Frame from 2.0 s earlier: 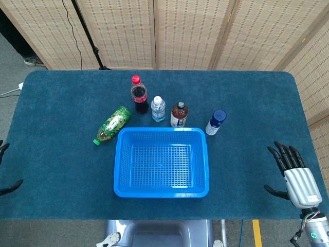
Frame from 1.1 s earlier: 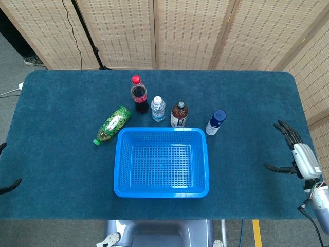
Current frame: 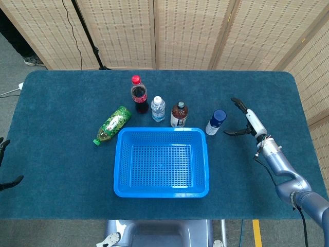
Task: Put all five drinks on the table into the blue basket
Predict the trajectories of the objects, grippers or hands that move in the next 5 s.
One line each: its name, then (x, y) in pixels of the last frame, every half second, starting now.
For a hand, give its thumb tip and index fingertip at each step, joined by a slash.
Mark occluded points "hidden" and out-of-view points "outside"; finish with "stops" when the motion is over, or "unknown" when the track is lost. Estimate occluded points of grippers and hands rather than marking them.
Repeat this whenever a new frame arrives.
white bottle with blue cap: (215, 122) (215, 121) (218, 121) (210, 138) (198, 167) (192, 177) (189, 176) stops
left robot hand: (23, 176)/(10, 140) (22, 174)/(7, 138) (21, 175)/(6, 139) (21, 175)/(6, 139) (19, 176)/(4, 140) (20, 177)/(5, 141) (21, 177)/(6, 141) (20, 177)/(4, 141) (20, 175)/(5, 139) (19, 173)/(3, 137) (19, 172)/(2, 137)
right robot hand: (224, 132)/(232, 100) (212, 125)/(220, 104) (214, 125)/(226, 108) (211, 145)/(216, 125) (199, 174)/(201, 155) (203, 184)/(197, 161) (217, 165)/(217, 126) (207, 138)/(211, 99) (186, 128)/(192, 93) (177, 124)/(183, 91) (172, 122)/(175, 107)

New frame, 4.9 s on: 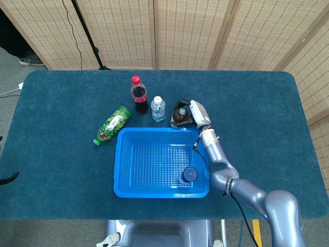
brown tea bottle: (179, 118) (182, 114) (182, 125) (189, 141) (188, 153) (186, 156) stops
clear water bottle: (158, 110) (158, 110) (158, 110) (158, 110) (158, 110) (158, 110) (158, 110) (158, 110) (158, 110) (163, 106) (164, 106)
right robot hand: (172, 123)/(174, 108) (175, 118)/(178, 104) (176, 132)/(179, 113) (182, 148)/(183, 131) (190, 153)/(189, 122) (194, 134)/(196, 94) (178, 123)/(181, 86) (167, 119)/(171, 86) (159, 116)/(161, 93) (159, 109)/(162, 94) (163, 111)/(164, 93)

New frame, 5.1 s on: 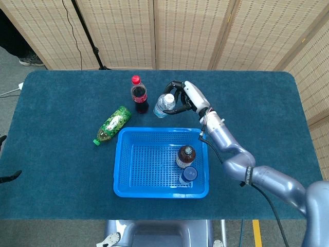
clear water bottle: (164, 105) (182, 134) (187, 137) (192, 145) (193, 148) stops
green tea bottle: (113, 125) (113, 125) (113, 125) (113, 125) (113, 125) (113, 125) (113, 125) (113, 125) (113, 125) (113, 123) (103, 116)
left robot hand: (22, 171)/(6, 136) (23, 171)/(8, 136) (23, 172)/(9, 136) (24, 172)/(10, 136) (28, 169)/(15, 132) (40, 158)/(35, 121) (68, 148)/(67, 112) (93, 139)/(91, 107) (110, 136)/(107, 106) (114, 134)/(115, 106) (107, 121)/(106, 100)
right robot hand: (163, 111)/(164, 93) (181, 142)/(179, 122) (185, 144)/(184, 127) (189, 148)/(184, 117) (208, 142)/(204, 102) (247, 156)/(247, 117) (262, 167)/(265, 129) (261, 170)/(266, 132) (261, 172)/(265, 133) (260, 173)/(265, 134) (258, 175)/(261, 136)

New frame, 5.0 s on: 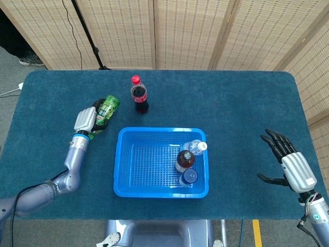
clear water bottle: (193, 148) (193, 148) (193, 148) (191, 147) (185, 145) stops
green tea bottle: (103, 116) (108, 121) (133, 145) (148, 155) (154, 158) stops
cola bottle with red cap: (139, 96) (139, 96) (139, 96) (139, 96) (139, 96) (139, 96) (139, 96) (139, 96) (139, 95) (138, 91) (134, 100)
left robot hand: (107, 121)/(106, 100) (110, 130)/(114, 104) (134, 155)/(144, 130) (144, 167)/(154, 137) (129, 156)/(132, 119) (105, 125)/(93, 89) (126, 108)/(111, 78) (144, 106)/(132, 77) (144, 101)/(137, 82) (142, 97)/(137, 79) (137, 108)/(138, 87)
right robot hand: (258, 175)/(261, 136) (255, 177)/(257, 137) (256, 177)/(258, 138) (256, 177)/(258, 138) (255, 178)/(256, 139) (253, 178)/(254, 139) (256, 175)/(257, 135) (259, 172)/(262, 133) (260, 170)/(265, 131) (259, 171)/(264, 131) (258, 173)/(261, 134)

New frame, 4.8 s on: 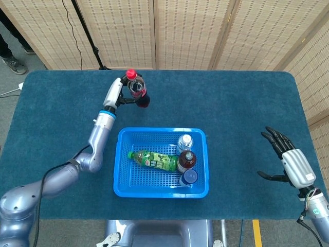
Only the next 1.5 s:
cola bottle with red cap: (138, 90) (127, 116) (136, 134) (154, 139)
left robot hand: (142, 97)/(140, 76) (129, 124)/(133, 104) (138, 142)/(144, 123) (156, 147)/(163, 126)

